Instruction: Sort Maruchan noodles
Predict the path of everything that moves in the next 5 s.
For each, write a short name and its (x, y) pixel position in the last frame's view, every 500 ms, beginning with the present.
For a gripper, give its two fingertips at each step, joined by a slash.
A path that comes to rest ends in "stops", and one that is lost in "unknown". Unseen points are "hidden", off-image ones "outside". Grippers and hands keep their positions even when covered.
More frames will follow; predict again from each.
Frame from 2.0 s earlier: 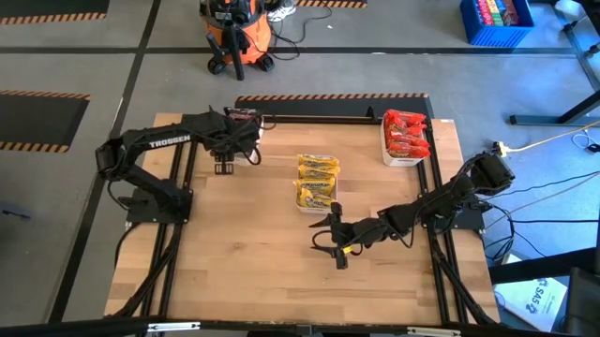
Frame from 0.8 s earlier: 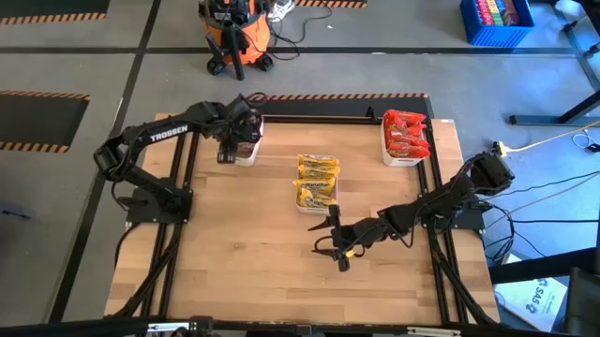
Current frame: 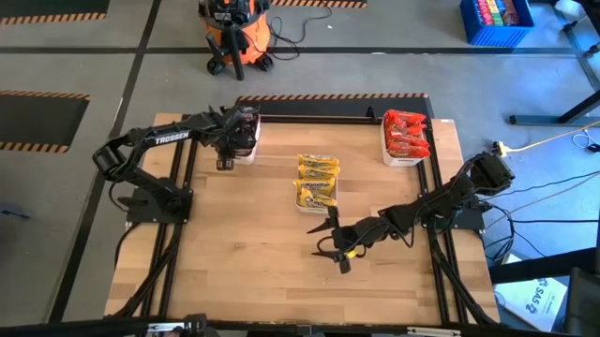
robot's left gripper: (231, 146)/(231, 154) (231, 145)/(232, 153) (228, 142)/(229, 150) (226, 138)/(228, 151) (227, 127)/(230, 141) (223, 128)/(228, 142) (213, 130)/(219, 143) (233, 124)/(239, 138) (257, 174)/(248, 189) (267, 180)/(263, 191) (256, 181)/(256, 187)
robot's right gripper: (311, 253)/(307, 234) (311, 253)/(307, 234) (311, 253)/(307, 235) (311, 254)/(307, 235) (311, 254)/(307, 235) (311, 254)/(307, 235) (311, 254)/(307, 235) (311, 254)/(308, 236) (318, 233)/(318, 219) (345, 215)/(345, 211) (361, 208)/(361, 205)

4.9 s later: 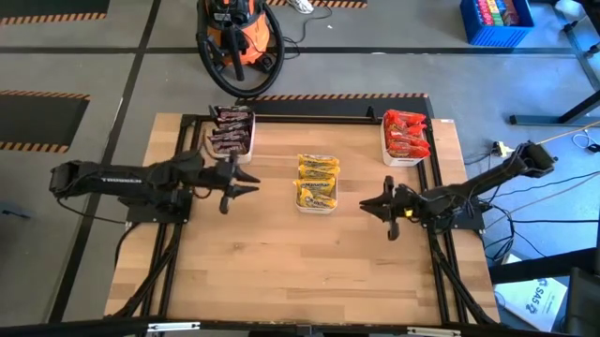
robot's left gripper: (261, 182)/(260, 188) (243, 178)/(243, 183) (237, 177)/(237, 181) stops
robot's right gripper: (360, 207)/(360, 205) (366, 205)/(366, 203) (366, 203)/(366, 201) (365, 204)/(365, 202) (365, 206)/(365, 204) (373, 206)/(373, 204) (379, 193)/(379, 191) (379, 188)/(379, 186) stops

